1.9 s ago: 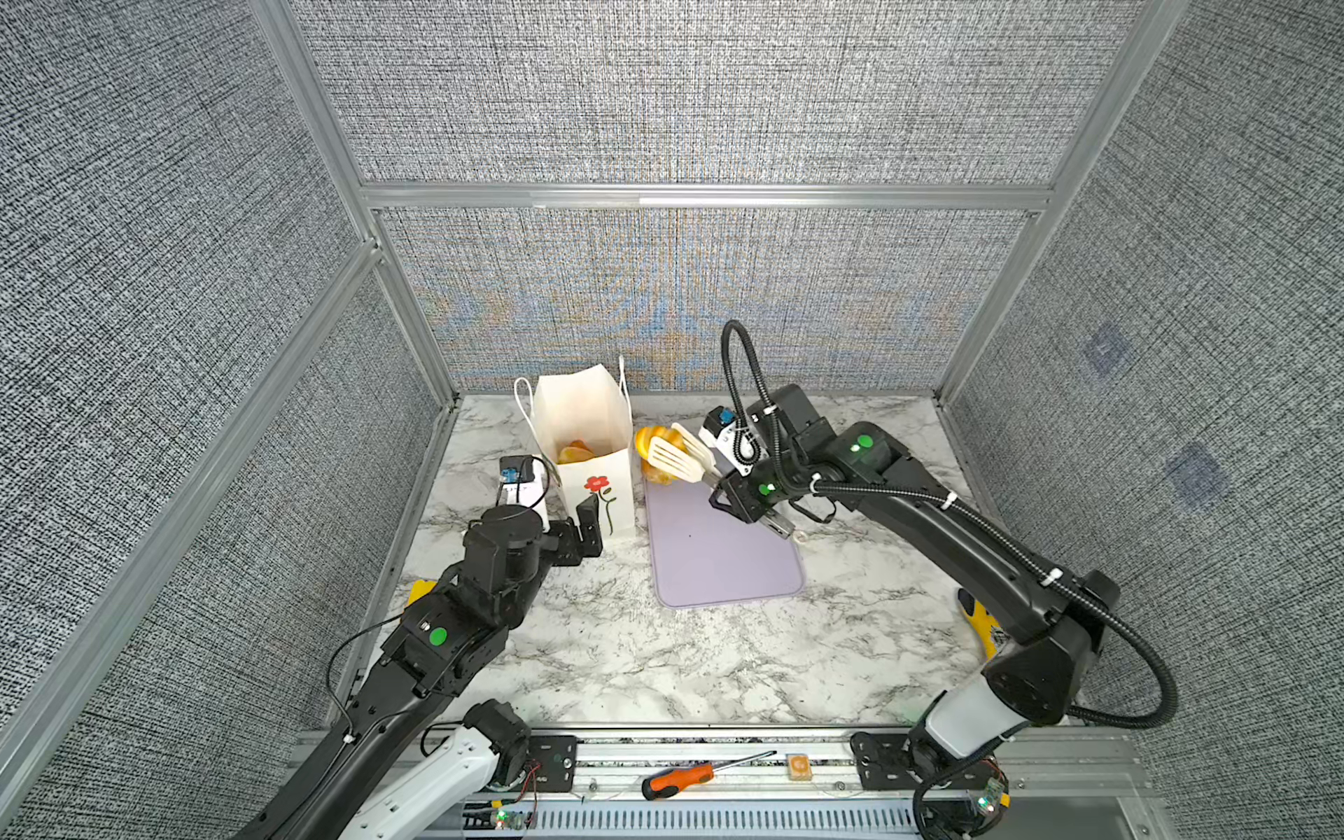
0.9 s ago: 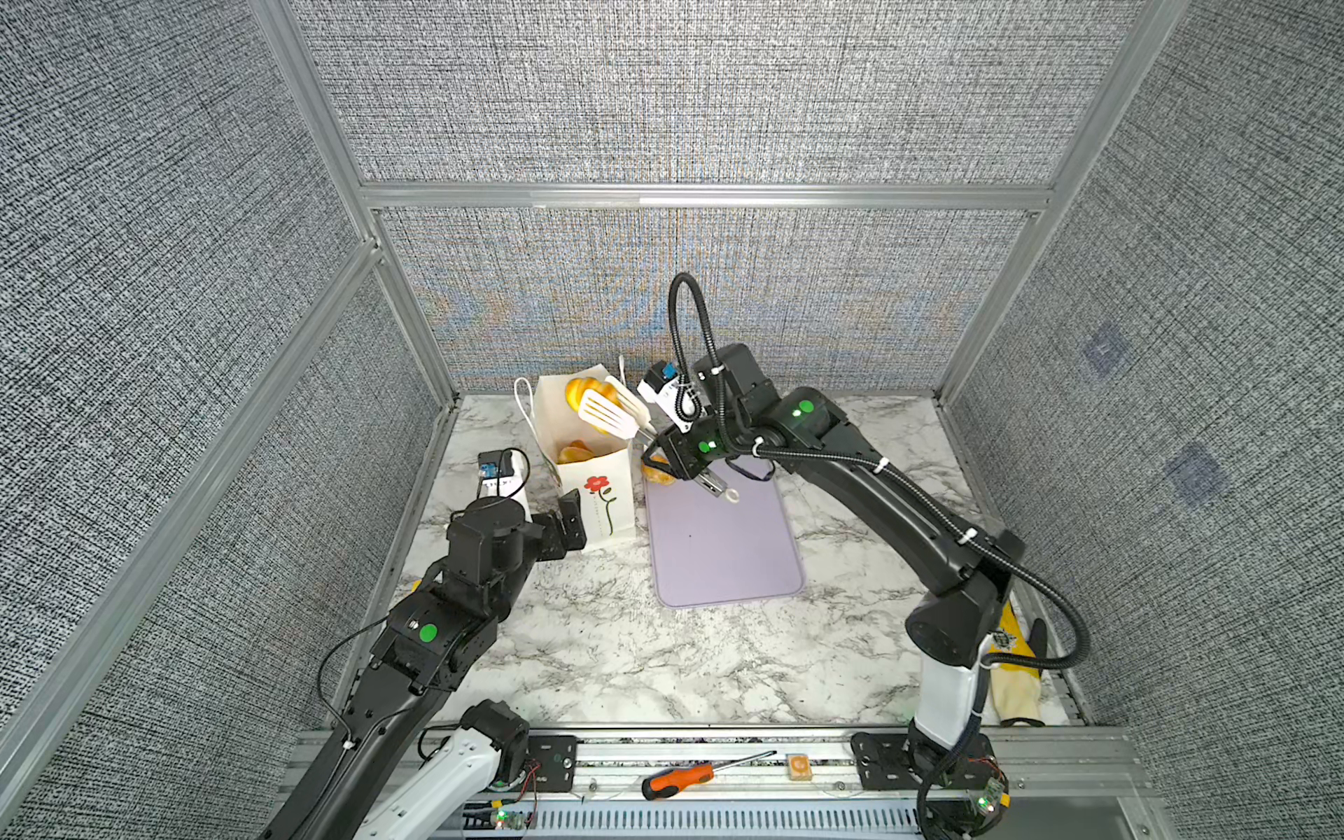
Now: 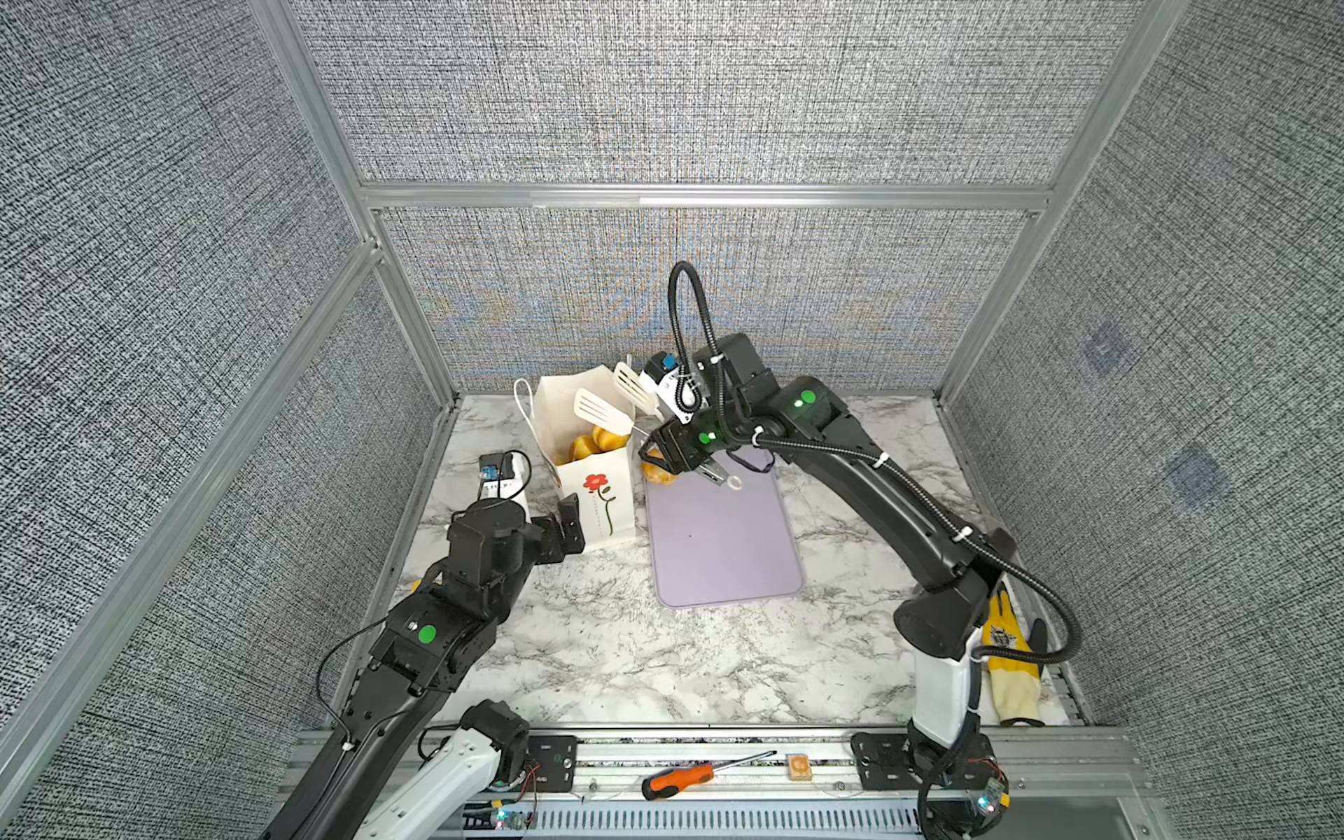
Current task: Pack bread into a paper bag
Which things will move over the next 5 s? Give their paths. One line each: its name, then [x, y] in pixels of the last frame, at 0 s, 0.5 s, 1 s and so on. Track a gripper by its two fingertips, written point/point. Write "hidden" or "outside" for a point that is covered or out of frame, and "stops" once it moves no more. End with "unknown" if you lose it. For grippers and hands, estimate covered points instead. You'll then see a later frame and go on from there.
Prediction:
metal tongs with white tips: [655, 426] [701, 445] [737, 481] [727, 490] [717, 487] [708, 483] [699, 483] [699, 483] [704, 482] [713, 480] [726, 478]
robot's right gripper: [642, 454]/[666, 435] [691, 476]/[716, 455] [731, 509]/[756, 490] [723, 513]/[746, 497] [712, 511]/[734, 497] [701, 507]/[722, 494] [696, 506]/[718, 493] [692, 507]/[713, 493] [703, 504]/[719, 493] [711, 501]/[727, 491] [723, 499]/[740, 488]

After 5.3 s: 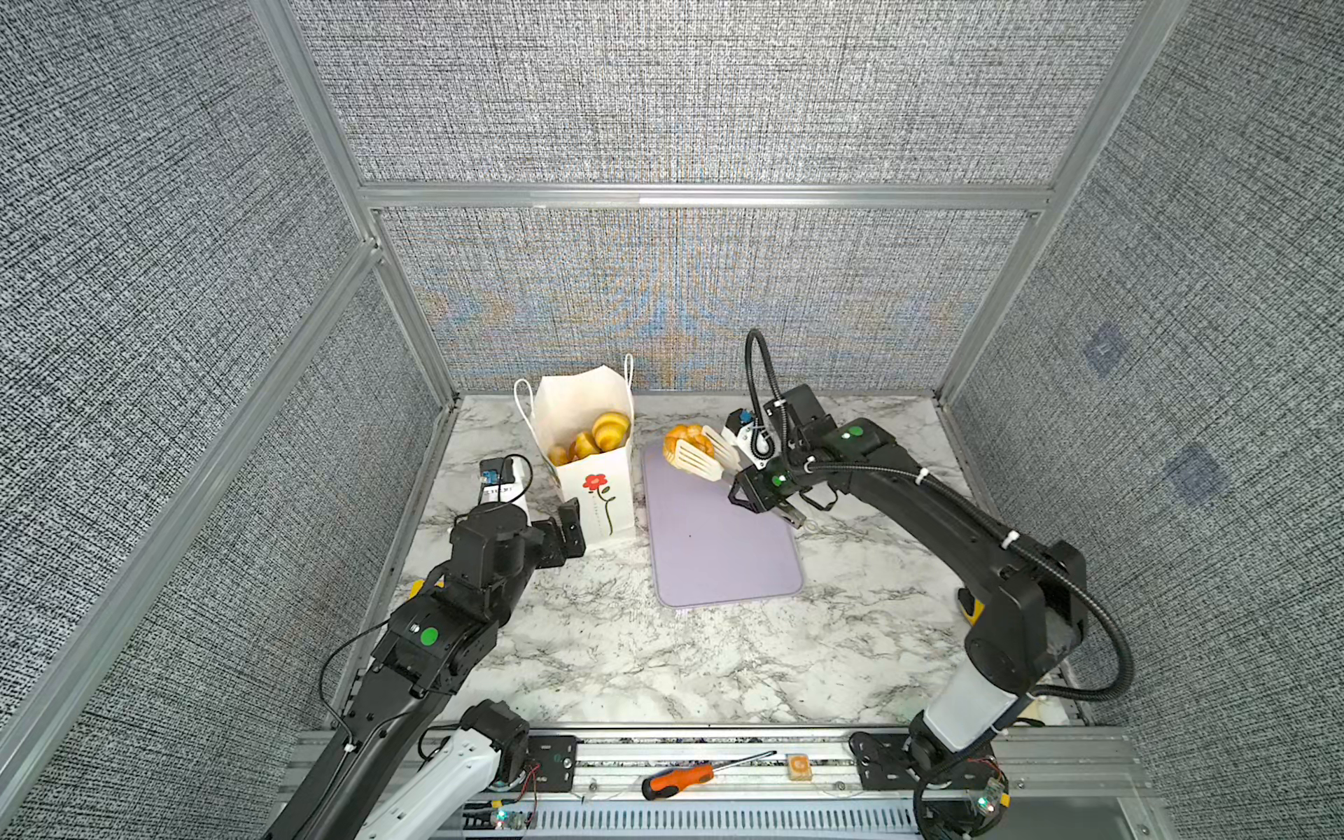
round golden bread roll: [689, 445] [689, 439] [649, 420] [610, 400] [593, 404] [592, 422] [590, 440] stops
metal tongs with white tips: [735, 477] [739, 475] [702, 457] [666, 440] [662, 433] [681, 434] [700, 435] [760, 449] [821, 483] [848, 500] [836, 509]
robot's left gripper: [511, 509]/[576, 502] [512, 508]/[576, 501] [514, 506]/[578, 499] [514, 506]/[579, 500] [513, 507]/[577, 500] [513, 507]/[577, 501] [514, 508]/[578, 501] [509, 508]/[574, 500] [494, 517]/[559, 505] [479, 532]/[545, 515] [476, 538]/[541, 520]
robot's right gripper: [732, 498]/[749, 487] [734, 499]/[751, 488] [696, 495]/[713, 482] [652, 468]/[668, 455] [641, 461]/[664, 446] [641, 455]/[665, 437] [678, 460]/[703, 439] [749, 474]/[781, 458] [808, 495]/[843, 488] [826, 521]/[859, 523] [817, 522]/[849, 525]

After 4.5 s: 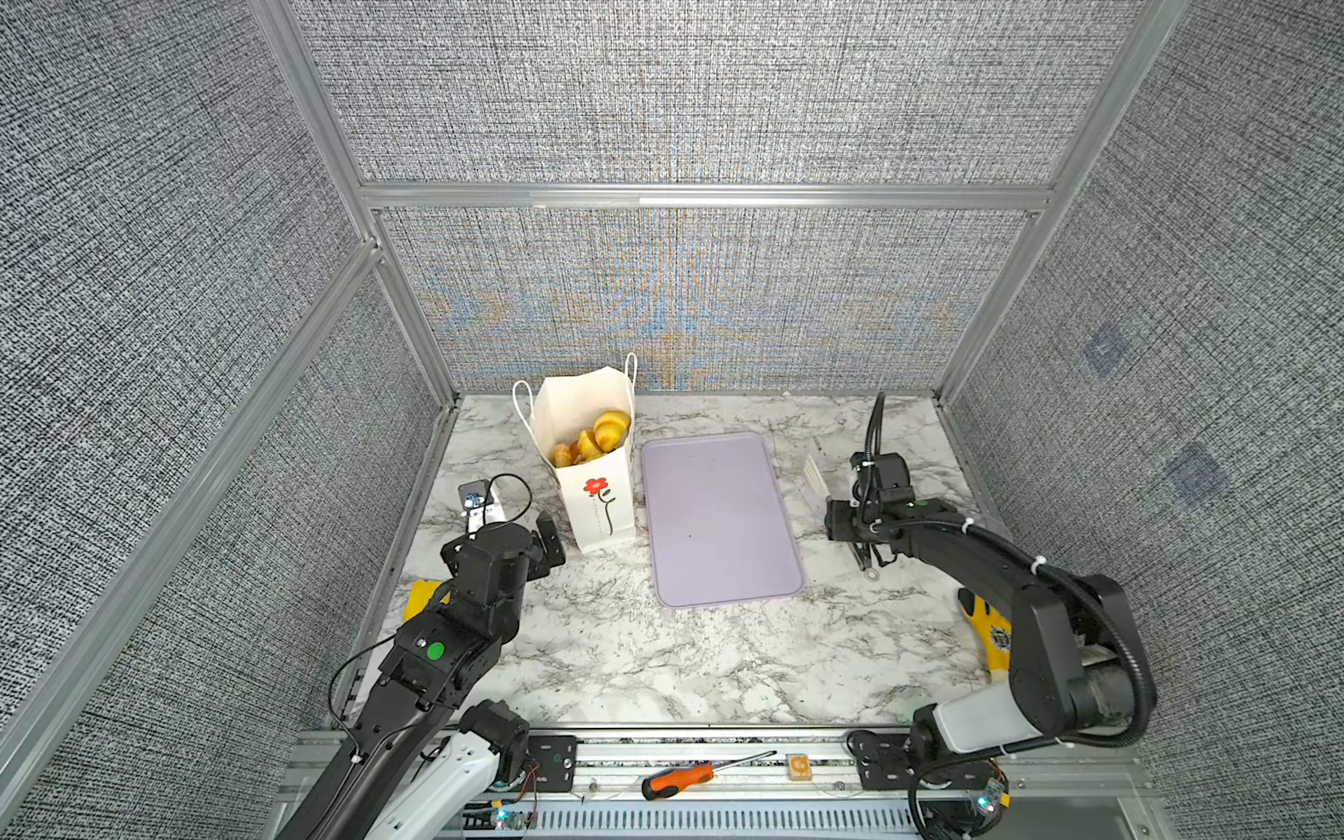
metal tongs with white tips: [848, 500] [836, 509] [827, 518] stops
robot's left gripper: [479, 532]/[545, 515] [476, 538]/[541, 520] [477, 538]/[542, 520] [457, 556]/[520, 531] [443, 570]/[501, 543] [447, 555]/[503, 533] [456, 526]/[512, 508] [467, 517]/[523, 503] [478, 520]/[534, 511] stops
robot's right gripper: [826, 521]/[859, 523] [817, 522]/[849, 525] [806, 527]/[854, 533] [827, 517]/[879, 516] [861, 522]/[916, 523] [868, 506]/[921, 514] stops

